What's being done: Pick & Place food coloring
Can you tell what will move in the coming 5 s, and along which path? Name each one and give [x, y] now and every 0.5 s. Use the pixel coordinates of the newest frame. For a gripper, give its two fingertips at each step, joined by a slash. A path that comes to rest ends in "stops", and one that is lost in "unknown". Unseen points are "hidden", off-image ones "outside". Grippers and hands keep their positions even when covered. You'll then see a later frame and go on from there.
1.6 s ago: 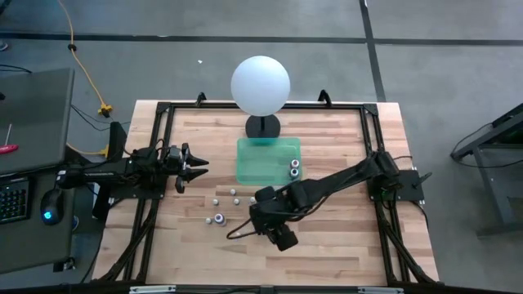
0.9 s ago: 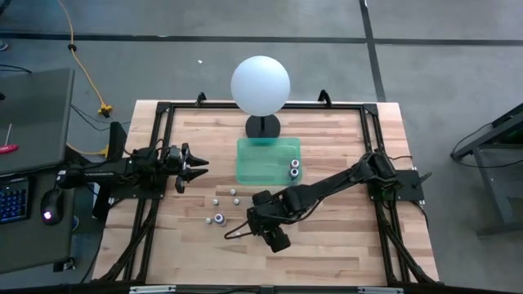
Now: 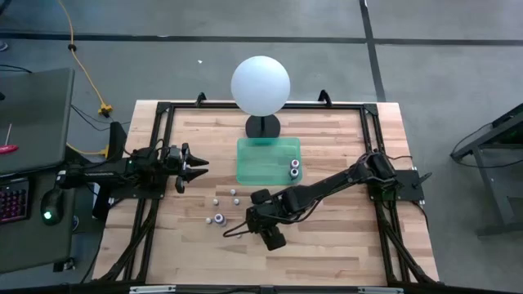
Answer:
robot's right gripper: [260, 232]/[256, 220] [258, 232]/[255, 221] [262, 236]/[260, 225] [259, 237]/[257, 226] [259, 237]/[257, 229] [257, 229]/[256, 223] [259, 190]/[260, 183] [278, 153]/[281, 147] [284, 149]/[286, 143] [283, 153]/[286, 148] [286, 151]/[289, 147]

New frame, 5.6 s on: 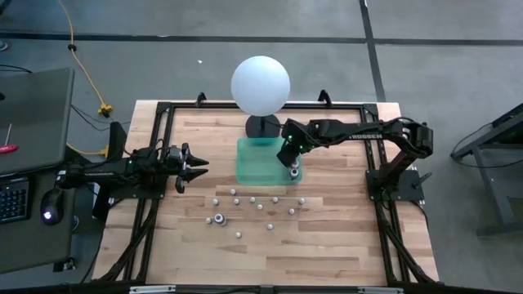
robot's right gripper: [287, 150]/[291, 147] [287, 152]/[292, 148] [287, 155]/[292, 152] [286, 157]/[292, 152] [288, 149]/[295, 143] [278, 157]/[281, 147] [281, 184]/[280, 173] [285, 199]/[284, 187] [294, 195]/[293, 191] [317, 174]/[317, 174] [324, 170]/[324, 170]

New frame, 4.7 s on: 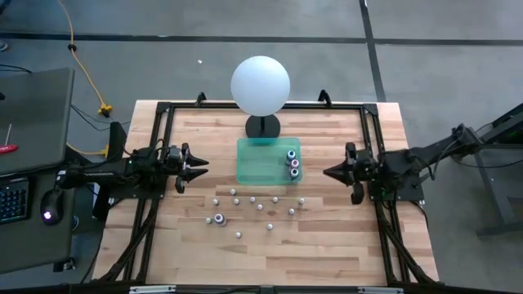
robot's left gripper: [209, 164]/[208, 171] [209, 164]/[208, 171] [209, 164]/[208, 171] [209, 164]/[208, 171] [209, 164]/[208, 171] [209, 162]/[208, 169] [208, 162]/[208, 169] [195, 153]/[194, 160] [203, 159]/[202, 167] [210, 181]/[208, 193] [215, 204]/[215, 219]

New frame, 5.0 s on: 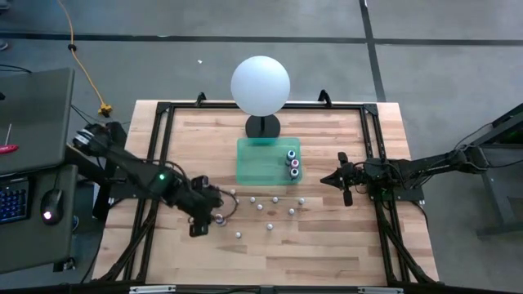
purple food coloring bottle: [220, 220] hidden hidden hidden hidden hidden hidden hidden hidden hidden [254, 153]
robot's left gripper: [215, 204]/[215, 219] [219, 209]/[218, 224] [219, 208]/[219, 223] [220, 210]/[220, 224] [221, 210]/[220, 225] [222, 213]/[221, 227] [221, 215]/[221, 225] [221, 216]/[221, 224] [223, 211]/[223, 219] [235, 170]/[236, 179] [253, 142]/[253, 150]

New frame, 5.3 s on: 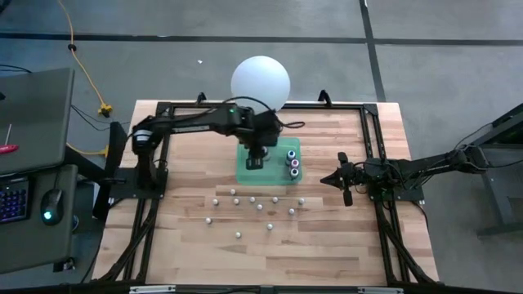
blue food coloring bottle: [291, 158] [291, 158] [291, 158] [291, 158] [282, 164] [270, 171] stops
purple food coloring bottle: [265, 153] [273, 149] [279, 146] hidden [290, 151] stops
robot's left gripper: [264, 146]/[264, 154] [274, 146]/[273, 153] [279, 139]/[281, 145] [286, 141]/[289, 147] [286, 146]/[288, 152] [287, 145]/[289, 151] [286, 145]/[289, 152] [290, 141]/[293, 152] [281, 144]/[284, 154] [260, 161]/[261, 172] [259, 161]/[259, 171]

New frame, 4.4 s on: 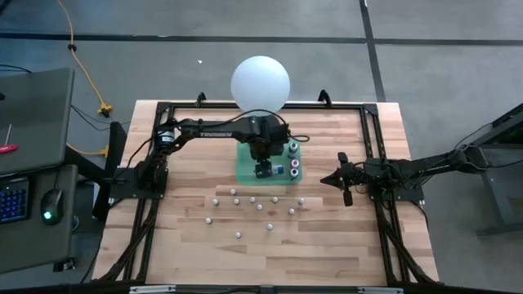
blue food coloring bottle: [270, 170] [270, 170] [270, 170] [270, 170] [270, 170] [271, 171] [270, 168] [268, 165] [265, 162] [261, 159] [260, 161]
robot's left gripper: [264, 159]/[265, 169] [258, 161]/[259, 172] [262, 163]/[262, 173] [260, 165]/[260, 175] [255, 168]/[255, 178] [257, 170]/[257, 176] [254, 173]/[254, 174] [255, 165]/[255, 167] [244, 164]/[244, 166] [242, 156]/[242, 157] [243, 162]/[243, 163]

